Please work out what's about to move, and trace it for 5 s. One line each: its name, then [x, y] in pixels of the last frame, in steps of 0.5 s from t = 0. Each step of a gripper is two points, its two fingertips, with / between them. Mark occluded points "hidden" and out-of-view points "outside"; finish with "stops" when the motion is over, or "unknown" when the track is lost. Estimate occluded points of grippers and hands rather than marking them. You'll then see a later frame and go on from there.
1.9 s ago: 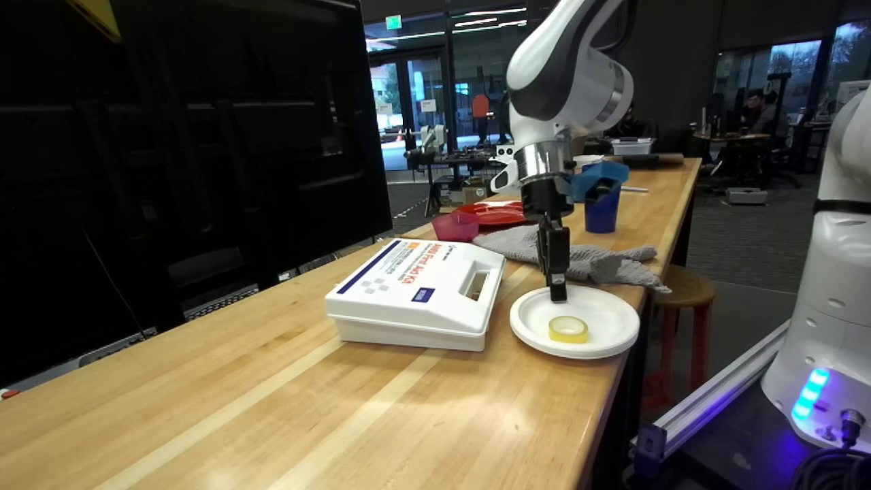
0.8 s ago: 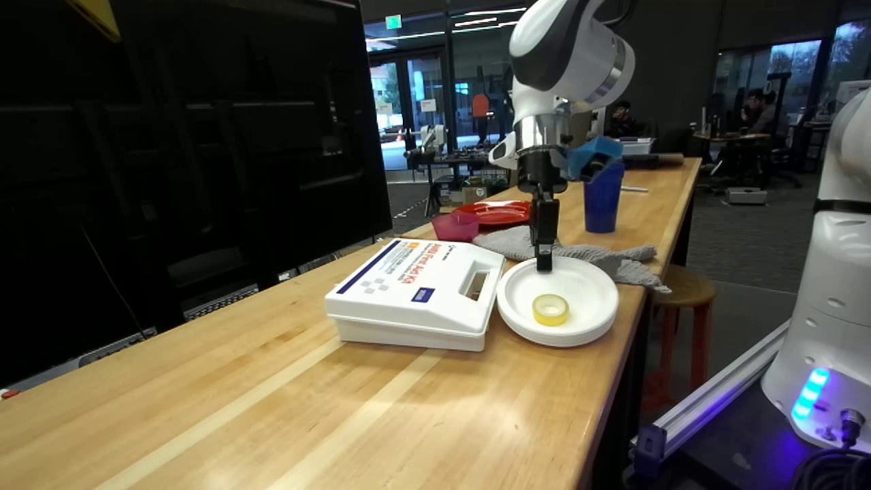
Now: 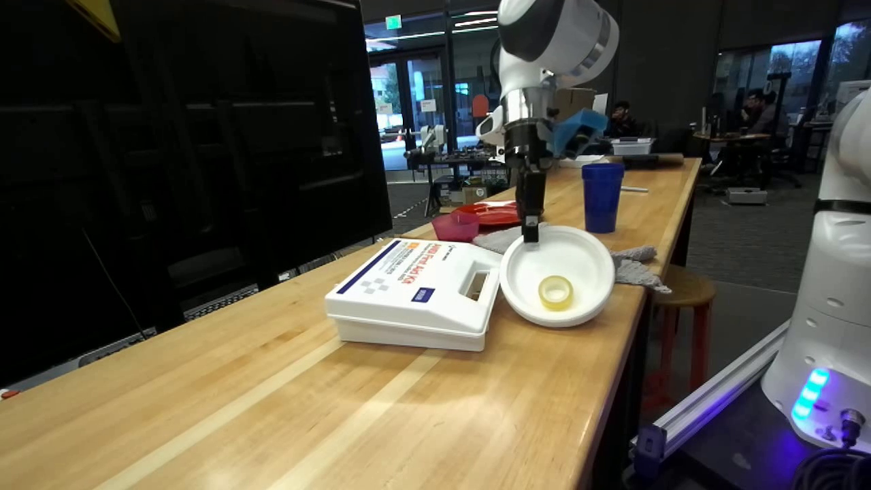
white plate: [558, 276] [556, 269] [553, 261] [550, 252] [540, 245] [542, 257] stops
yellow tape roll: [555, 293] [554, 286] [551, 277] [549, 268] [542, 262] [554, 257] stops
gripper: [530, 245]/[532, 244] [531, 237]/[534, 237] [533, 227]/[536, 227] [530, 220]/[533, 220] [515, 206]/[517, 206] [502, 190]/[504, 190] [504, 204]/[508, 204] [511, 225]/[537, 220] [508, 236]/[552, 232] [505, 244]/[552, 243] [482, 232]/[518, 248]

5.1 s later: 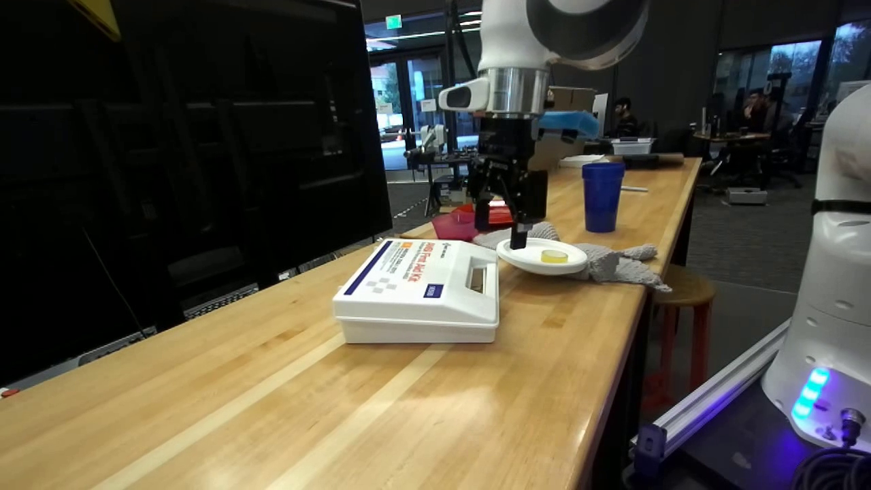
gripper: [482, 232]/[516, 250] [499, 227]/[518, 261] [524, 214]/[527, 254] [560, 216]/[557, 262] [544, 227]/[539, 272] [535, 242]/[531, 285] [534, 265]/[537, 309] [526, 258]/[535, 301] [519, 243]/[531, 286] [523, 244]/[533, 288] [529, 243]/[536, 281]

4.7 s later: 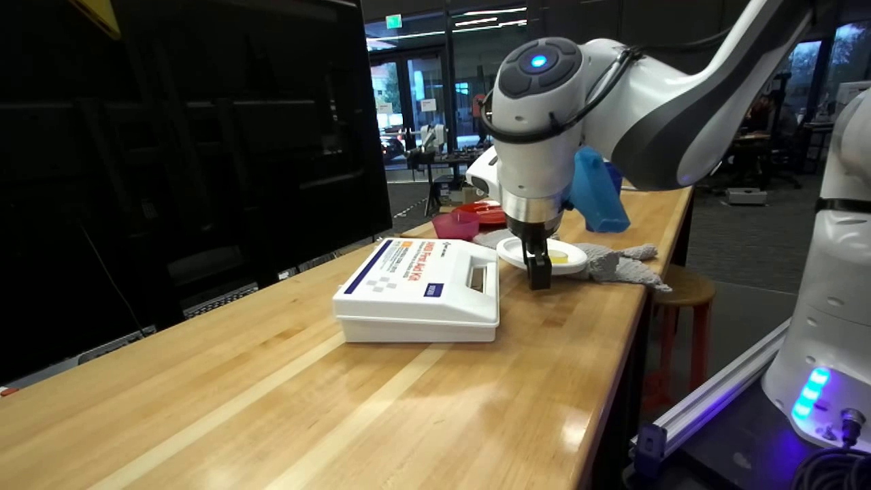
white plate: [542, 256] [540, 252] [539, 249] [530, 230] [520, 210] [511, 192] [507, 187] [501, 189] [495, 193] stops
gripper: [525, 241]/[534, 285] [532, 250]/[537, 276] [533, 256]/[534, 265] [528, 243]/[529, 250] [514, 221]/[516, 228] [507, 199]/[508, 205] [500, 193]/[500, 200] [497, 201]/[497, 207] [490, 203]/[490, 208] [484, 202]/[483, 207] [486, 194]/[485, 199]

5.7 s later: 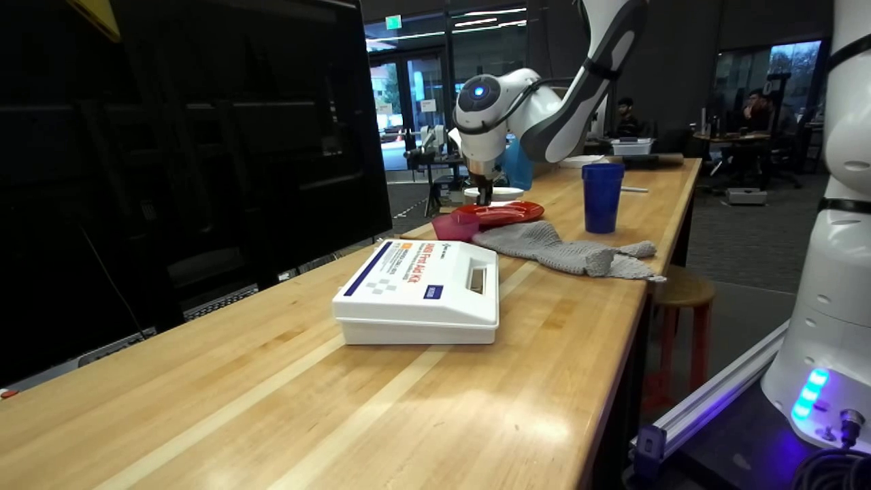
white plate: [494, 193] [494, 194] [494, 197] [495, 199] [496, 197] [499, 203] [499, 210] stops
gripper: [487, 197]/[486, 202] [487, 197]/[486, 202] [488, 201]/[488, 206] [489, 203]/[488, 208] [489, 199]/[487, 203] [493, 205]/[492, 210] [493, 207]/[491, 220] [491, 197]/[489, 223] [490, 196]/[488, 223] [487, 184]/[484, 210] [479, 193]/[471, 212]

